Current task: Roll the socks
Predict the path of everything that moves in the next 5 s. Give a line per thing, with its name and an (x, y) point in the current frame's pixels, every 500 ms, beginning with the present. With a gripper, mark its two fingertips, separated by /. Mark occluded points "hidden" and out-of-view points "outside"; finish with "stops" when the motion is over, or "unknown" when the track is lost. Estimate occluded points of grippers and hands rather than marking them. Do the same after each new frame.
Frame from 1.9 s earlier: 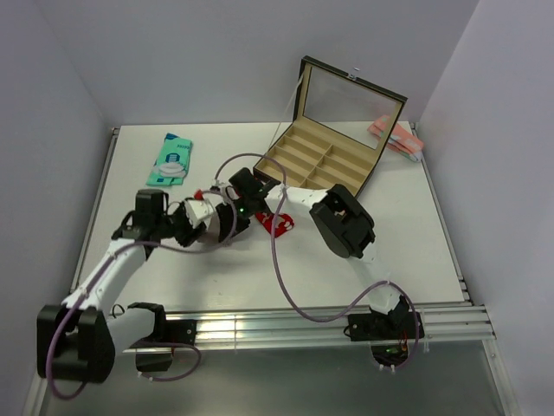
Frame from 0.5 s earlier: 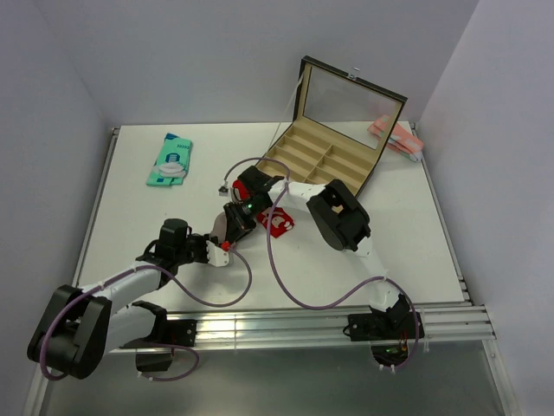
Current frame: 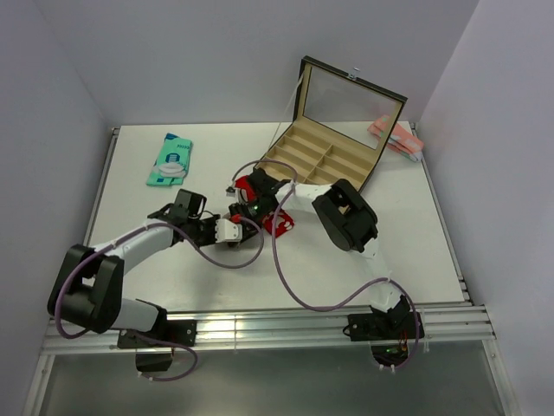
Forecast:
taupe sock: (230, 235) (235, 238) (239, 237) (234, 245) hidden hidden (234, 246) (226, 249) (225, 245) (230, 244) (233, 244)
robot's left gripper: (220, 238)/(220, 239) (225, 244)/(225, 246) (229, 246)/(229, 247) (225, 257)/(225, 257) (221, 261)/(221, 262) (221, 261)/(221, 262) (221, 258)/(222, 259) (216, 218)/(218, 220) (204, 211)/(209, 219) (219, 231)/(223, 249) (229, 242)/(230, 261)
robot's right gripper: (230, 246)/(233, 246) (244, 242)/(253, 240) (256, 241)/(267, 236) (240, 257)/(250, 246) (223, 269)/(231, 254) (226, 269)/(233, 255) (229, 262)/(230, 260) (228, 258)/(230, 255) (225, 252)/(227, 250) (234, 254)/(235, 253) (237, 255)/(238, 255)

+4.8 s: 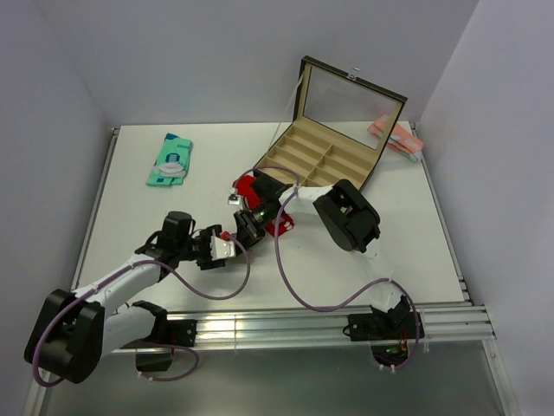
robot's left gripper: (225, 238)/(227, 257) (234, 247)/(235, 262) (239, 247)/(239, 256) (241, 247)/(241, 254) (236, 247)/(236, 252) (234, 248)/(234, 252) (235, 248)/(235, 250) (232, 257)/(233, 258) (231, 259)/(231, 260) (230, 261)/(230, 261) (228, 256)/(229, 256)
robot's right gripper: (236, 255)/(238, 255) (238, 255)/(239, 255) (241, 254)/(243, 254) (243, 250)/(250, 249) (262, 244)/(270, 243) (273, 244)/(283, 240) (245, 256)/(255, 245) (239, 262)/(247, 248) (237, 269)/(243, 254) (235, 270)/(241, 255) (235, 264)/(238, 258)

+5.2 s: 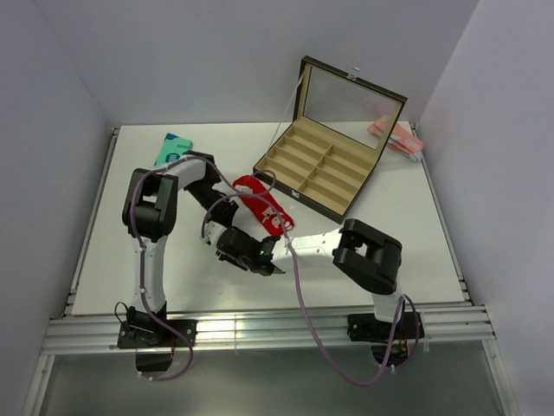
taupe sock: hidden (244, 233) (284, 178) hidden hidden hidden hidden hidden hidden hidden hidden
robot's left gripper: (230, 242)/(231, 244) (217, 199)/(218, 201) (214, 192)/(215, 194) stops
robot's right gripper: (238, 257)/(241, 251) (248, 240)/(252, 235) (286, 188)/(292, 184) (348, 146)/(354, 143) (355, 149)/(360, 146) (351, 159)/(356, 155) (348, 167)/(352, 163) (345, 168)/(350, 165) (344, 171)/(349, 167) (342, 173)/(347, 170) (340, 176)/(345, 173)

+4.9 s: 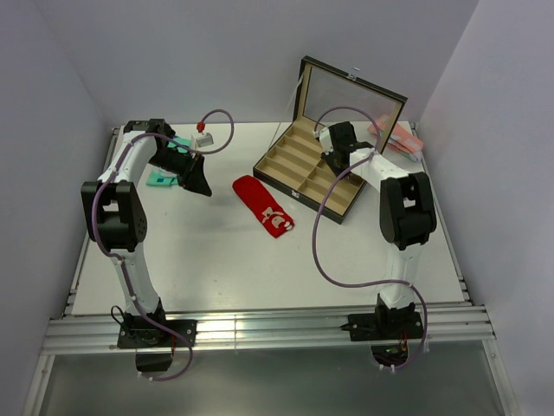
robot's left gripper: (211, 192)/(212, 194) (211, 192)/(212, 194) (211, 193)/(211, 195) (210, 193)/(211, 195) (211, 192)/(212, 194) (213, 190)/(214, 192) (215, 191)/(216, 193) (217, 191)/(218, 193) (219, 193)/(220, 195) (221, 191)/(222, 193) (224, 191)/(225, 193)
robot's right gripper: (340, 176)/(345, 172) (339, 178)/(344, 175) (339, 179)/(343, 176) (335, 182)/(340, 179) (332, 186)/(336, 183) (332, 188)/(337, 186) (334, 187)/(340, 185) (333, 185)/(342, 182) (331, 185)/(342, 180) (333, 187)/(337, 185) (331, 187)/(339, 184)

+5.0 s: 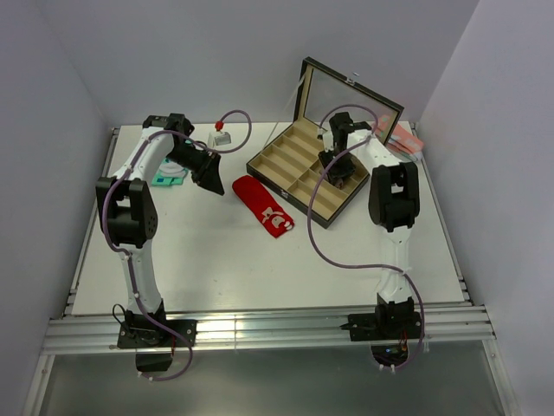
robot's left gripper: (224, 191)/(225, 193) (224, 191)/(225, 193) (226, 192)/(227, 194) (227, 193)/(228, 194) (228, 193)/(229, 195) (229, 193)/(230, 195) (229, 193)/(230, 195) (228, 198)/(230, 201) (262, 205)/(267, 211) (282, 221)/(288, 228) (280, 228)/(285, 235)
robot's right gripper: (331, 186)/(339, 183) (328, 186)/(338, 182) (327, 186)/(339, 183) (330, 185)/(334, 184) (329, 188)/(334, 186) (325, 185)/(338, 181) (324, 179)/(339, 175) (325, 168)/(340, 165) (322, 183)/(338, 183) (328, 189)/(345, 191) (329, 191)/(345, 194)

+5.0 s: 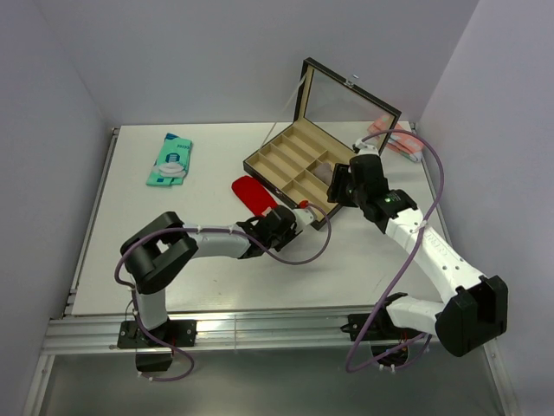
red sock with white pattern: (263, 206) (261, 205) (261, 205) (253, 213) (242, 225) (237, 232) (236, 233) (236, 233) (235, 234) (234, 231) (233, 228)
robot's left gripper: (280, 229)/(285, 235) (275, 223)/(280, 230) (280, 225)/(282, 229) (265, 238)/(265, 239) (237, 259)/(237, 260) (232, 264)/(232, 264) (232, 263)/(232, 263) (232, 262)/(232, 262) (229, 239)/(231, 242) (205, 216)/(208, 219) (217, 233)/(221, 244)
robot's right gripper: (329, 192)/(345, 194) (329, 193)/(345, 196) (329, 194)/(345, 196) (314, 201)/(329, 200) (274, 243)/(286, 234) (239, 262)/(248, 250) (233, 269)/(240, 257) (238, 262)/(240, 260) (237, 264)/(237, 264) (236, 258)/(236, 258) (234, 259)/(234, 259)

